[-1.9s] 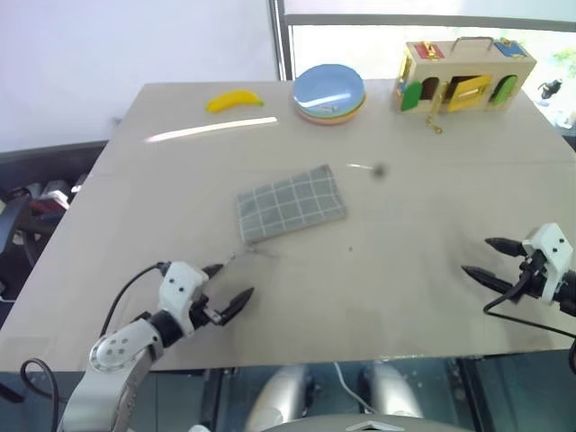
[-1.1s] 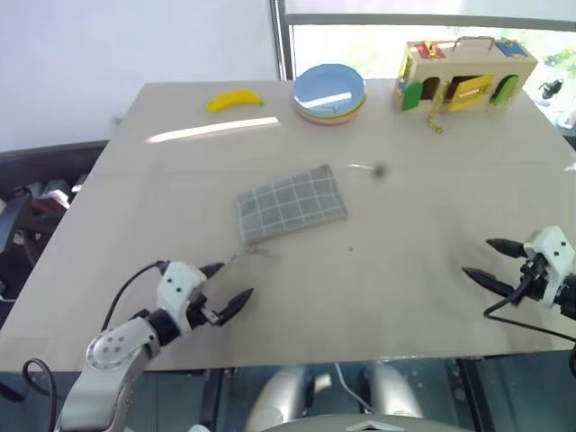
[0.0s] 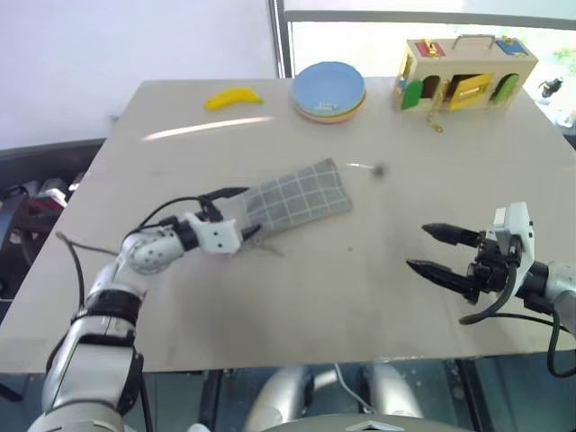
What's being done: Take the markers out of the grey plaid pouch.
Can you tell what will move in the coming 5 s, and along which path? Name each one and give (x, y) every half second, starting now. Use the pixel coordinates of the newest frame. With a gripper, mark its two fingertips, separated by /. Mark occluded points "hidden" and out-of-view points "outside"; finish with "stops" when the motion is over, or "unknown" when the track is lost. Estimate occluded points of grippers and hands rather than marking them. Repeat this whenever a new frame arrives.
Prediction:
grey plaid pouch: (296, 198) (292, 199) (294, 199) (304, 192) (321, 186) (358, 191) (372, 191) (392, 190) (397, 195) (393, 200) (405, 214)
left gripper: (250, 188)/(261, 225) (246, 191)/(254, 227) (239, 199)/(245, 237) (276, 196)/(277, 225) (298, 200)/(294, 211) (329, 205)/(326, 215) (339, 204)/(336, 214) (346, 204)/(348, 212) (350, 207)/(354, 212) (352, 210)/(357, 214) (358, 215)/(363, 221)
right gripper: (421, 227)/(406, 261) (427, 232)/(409, 264) (428, 229)/(409, 262) (426, 223)/(406, 256) (410, 211)/(388, 240) (373, 199)/(346, 213) (380, 191)/(370, 196) (433, 161)/(429, 168) (447, 157)/(432, 172) (438, 163)/(422, 180) (408, 199)/(402, 209)

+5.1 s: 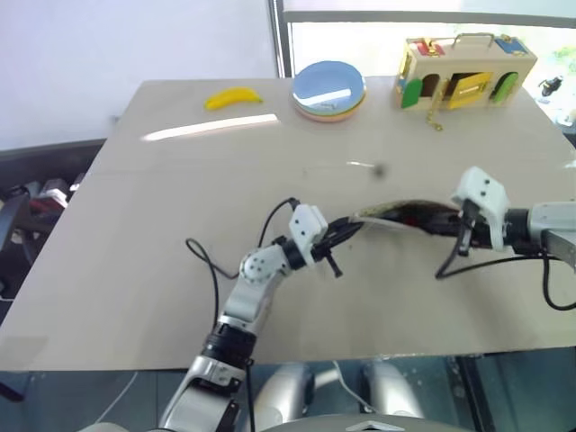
grey plaid pouch: (409, 218) (420, 239) (418, 246) (412, 226) (419, 242) (422, 260) (421, 253) (415, 249) (424, 252) stops
black marker with red cap: (417, 220) (431, 252) (434, 262) hidden hidden hidden hidden hidden hidden hidden hidden
left gripper: (360, 217)/(364, 222) (374, 231)/(378, 236) (376, 241)/(379, 249) (375, 241)/(380, 248) (381, 249)/(384, 255) (385, 260)/(387, 267) (384, 257)/(386, 265) (379, 263)/(382, 270) stops
right gripper: (400, 209)/(397, 217) (416, 223)/(411, 265) (402, 240)/(408, 272) (405, 230)/(403, 240) (402, 242)/(401, 253) (405, 255)/(406, 271) (402, 253)/(401, 262) (413, 249)/(413, 262) (403, 255)/(400, 261) (404, 257)/(402, 263) (408, 254)/(408, 262)

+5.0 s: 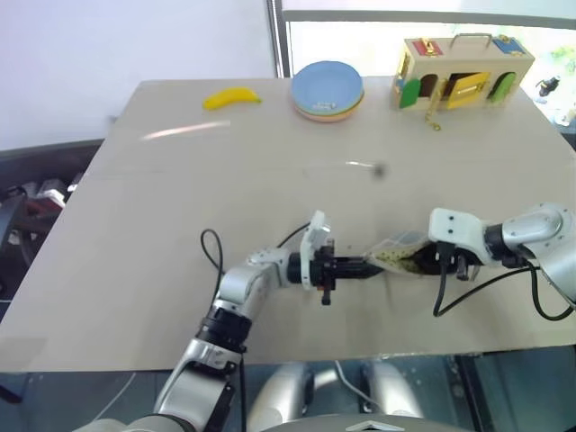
grey plaid pouch: (421, 253) (425, 253) (429, 253) (432, 252) (432, 250) (421, 239) (424, 240) (425, 245) (430, 238) (422, 235) (394, 225)
black marker with red cap: hidden hidden hidden hidden hidden hidden hidden (430, 255) (422, 229) (429, 186) (501, 227)
left gripper: (382, 262)/(384, 269) (384, 260)/(386, 267) (386, 259)/(389, 265) (388, 258)/(390, 266) (389, 261)/(392, 267) (380, 262)/(383, 269) (380, 249)/(383, 256) (380, 239)/(383, 246) (381, 235)/(384, 239) (372, 233)/(375, 237) (345, 226)/(349, 230)
right gripper: (408, 254)/(408, 262) (407, 253)/(407, 261) (407, 252)/(406, 259) (406, 253)/(404, 259) (408, 250)/(406, 259) (428, 241)/(428, 252) (422, 247)/(421, 258) (421, 243)/(420, 255) (431, 230)/(432, 241) (433, 187)/(430, 202) (501, 227)/(500, 236)

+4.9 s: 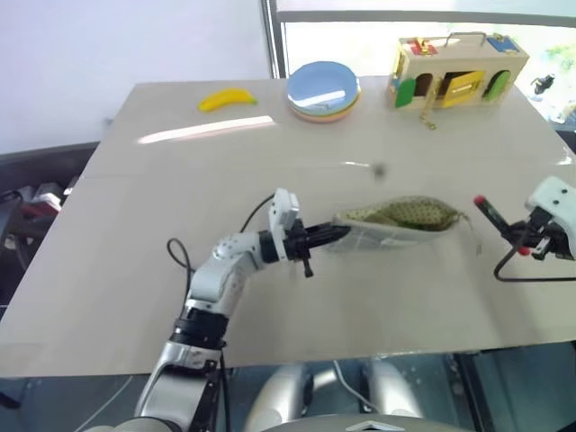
grey plaid pouch: (396, 224) (385, 230) (393, 240) (396, 239) (388, 236) (394, 246) (394, 271) (386, 277) (379, 281) stops
black marker with red cap: (502, 225) (496, 237) (506, 235) hidden hidden hidden hidden hidden hidden hidden hidden
pale green marker: hidden (396, 234) (387, 239) hidden hidden hidden hidden (393, 275) hidden (392, 280) (397, 273)
left gripper: (347, 225)/(351, 229) (337, 231)/(340, 235) (343, 238)/(347, 243) (353, 246)/(357, 252) (360, 251)/(364, 258) (369, 257)/(373, 263) (363, 260)/(366, 265) (354, 275)/(357, 281) (349, 283)/(352, 289) (347, 282)/(350, 288) (345, 279)/(348, 286)
right gripper: (504, 227)/(501, 235) (489, 227)/(493, 239) (414, 217)/(412, 223) (395, 231)/(393, 240) (383, 235)/(382, 248) (391, 240)/(391, 253) (403, 254)/(412, 273) (392, 268)/(397, 285) (386, 268)/(394, 288) (387, 270)/(393, 287) (391, 267)/(394, 278)

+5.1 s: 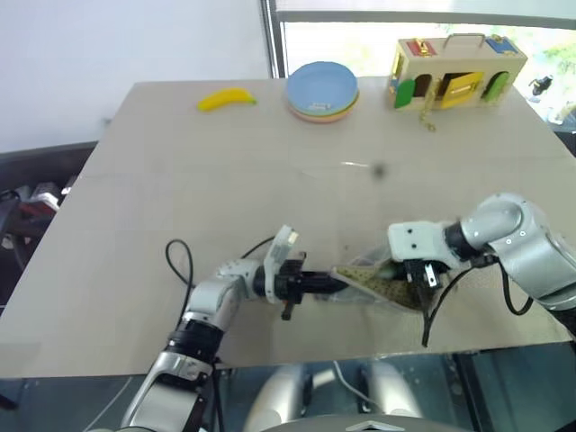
grey plaid pouch: (383, 280) (385, 278) (385, 280) (384, 277) (383, 277) (383, 277) (387, 272) (384, 259) (384, 255) (373, 273) (358, 279)
right gripper: (392, 266)/(394, 276) (399, 264)/(405, 287) (395, 267)/(400, 286) (391, 267)/(393, 284) (386, 267)/(389, 280) (386, 269)/(390, 280) (395, 263)/(395, 276) (401, 255)/(401, 265) (400, 230)/(396, 282) (388, 255)/(391, 300) (362, 261)/(364, 298)

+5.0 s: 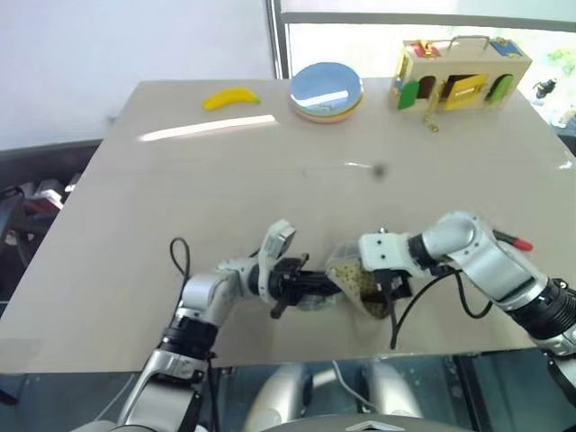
grey plaid pouch: (358, 279) (370, 263) (392, 254) (390, 267) (381, 274) (382, 269) (383, 266) (386, 266) (390, 266) stops
pale green marker: hidden hidden (399, 259) (402, 266) hidden hidden (397, 263) (399, 265) (400, 267) (399, 267) (387, 255)
left gripper: (340, 280)/(343, 289) (346, 267)/(349, 275) (356, 255)/(359, 262) (359, 262)/(362, 270) (355, 270)/(358, 279) (349, 267)/(352, 275) (343, 265)/(346, 273) (344, 264)/(347, 272) (346, 264)/(348, 272) (341, 260)/(344, 268) (340, 260)/(343, 268)
right gripper: (362, 261)/(364, 298) (376, 239)/(374, 282) (399, 226)/(402, 278) (399, 248)/(406, 292) (386, 263)/(389, 289) (391, 259)/(393, 280) (394, 257)/(395, 274) (399, 257)/(400, 274) (403, 258)/(404, 274) (407, 257)/(409, 274) (395, 245)/(393, 264)

